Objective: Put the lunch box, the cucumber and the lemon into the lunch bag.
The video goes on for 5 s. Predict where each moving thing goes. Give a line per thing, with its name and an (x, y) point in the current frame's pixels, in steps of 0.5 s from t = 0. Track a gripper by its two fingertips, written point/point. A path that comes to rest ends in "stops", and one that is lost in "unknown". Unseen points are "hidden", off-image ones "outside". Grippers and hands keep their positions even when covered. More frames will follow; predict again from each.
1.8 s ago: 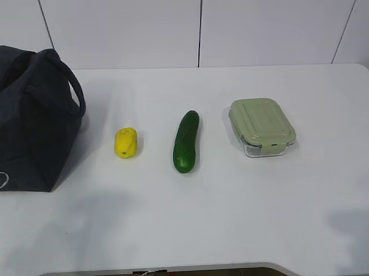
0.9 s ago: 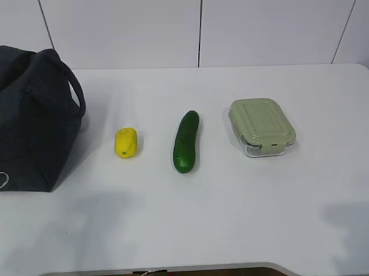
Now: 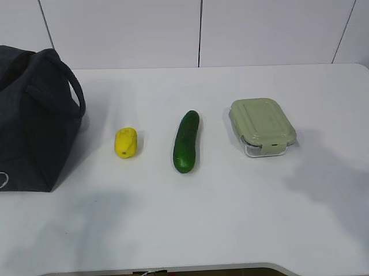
green-lidded glass lunch box: (263, 127) (263, 127) (263, 127) (263, 127) (263, 127) (263, 127) (263, 127) (263, 127) (263, 127) (258, 128) (252, 129)
robot's right gripper: outside (354, 140)/outside (305, 116)/(330, 114) (294, 83)/(310, 91) (305, 107)/(321, 113) (301, 108)/(320, 116) (289, 96)/(308, 104) (278, 106)/(294, 116) (270, 109)/(285, 120) (260, 109)/(275, 119) (254, 116)/(269, 126)

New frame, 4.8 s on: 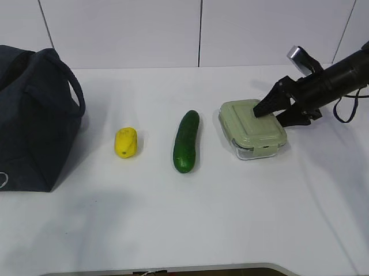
robot's right gripper: (255, 115)/(269, 125) (246, 119)/(261, 128) (247, 120)/(260, 128) (247, 120)/(260, 129) (248, 121)/(260, 129) (248, 121)/(260, 129) (248, 121)/(260, 129) (248, 122)/(262, 131) (250, 123)/(265, 133) (254, 122)/(270, 129) (254, 118)/(270, 127)

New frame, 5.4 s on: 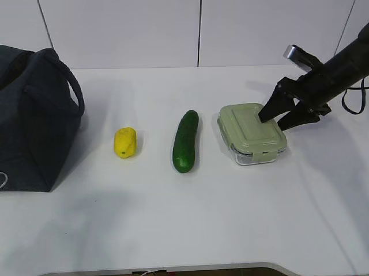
green-lidded glass lunch box: (253, 134) (253, 134) (253, 134) (249, 135) (246, 135) (245, 136) (244, 136) (244, 137) (245, 137) (244, 138) (240, 139)
robot's right gripper: (260, 120)/(277, 127) (262, 119)/(279, 126) (260, 120)/(277, 127) (255, 123)/(271, 132) (253, 122)/(264, 130) (252, 123)/(263, 130) (252, 125)/(265, 133) (254, 126)/(267, 135) (256, 127)/(270, 135) (251, 129)/(267, 138) (250, 130)/(266, 139)

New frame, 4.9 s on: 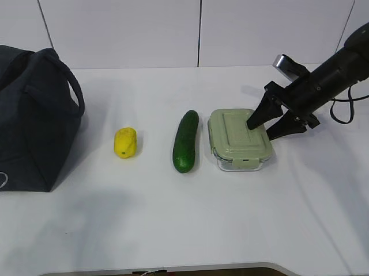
robot's right gripper: (250, 130)/(266, 139) (248, 129)/(268, 140) (247, 125)/(267, 137) (244, 123)/(264, 133) (245, 125)/(266, 136) (249, 117)/(271, 127) (247, 100)/(264, 112) (264, 109)/(277, 124) (262, 113)/(275, 128) (261, 118)/(274, 134) (258, 119)/(271, 135)

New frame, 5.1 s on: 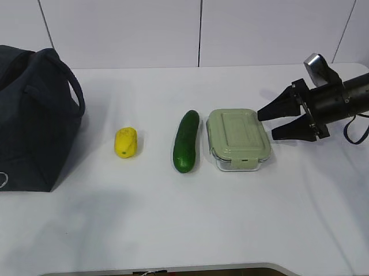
green-lidded glass lunch box: (238, 139) (238, 139) (238, 139) (238, 139) (237, 139) (236, 139) (235, 139) (234, 139) (234, 139) (234, 137) (236, 130)
robot's right gripper: (258, 119)/(271, 135) (255, 128)/(268, 145) (254, 125)/(266, 142) (252, 128)/(264, 146) (245, 128)/(257, 146) (242, 132)/(255, 149) (242, 133)/(254, 149) (243, 134)/(252, 146) (243, 134)/(252, 145) (243, 133)/(251, 144) (245, 129)/(254, 140)

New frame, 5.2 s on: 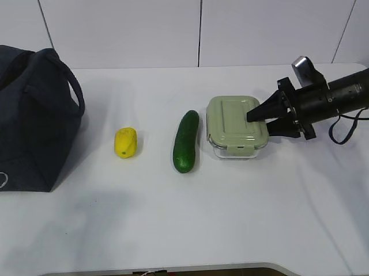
green-lidded glass lunch box: (237, 126) (223, 115) (201, 102) (176, 95) (159, 94) (150, 94) (133, 89) (114, 74) (99, 60) (96, 49) (93, 39)
dark navy lunch bag: (33, 120) (33, 120) (33, 120) (33, 120) (33, 120) (33, 120) (39, 118) (51, 114) (62, 110) (67, 105) (73, 101)
robot's left gripper: outside outside outside outside outside outside outside (17, 81)/(17, 81) (40, 64)/(41, 64) (45, 59)/(45, 59) (47, 57)/(47, 57)
robot's right gripper: (247, 121)/(255, 133) (233, 108)/(242, 120) (213, 95)/(222, 108) (188, 85)/(198, 100) (171, 86)/(182, 102) (166, 86)/(176, 102) (148, 86)/(159, 103) (131, 76)/(142, 96) (124, 44)/(135, 67) (128, 32)/(139, 54) (119, 28)/(131, 50)

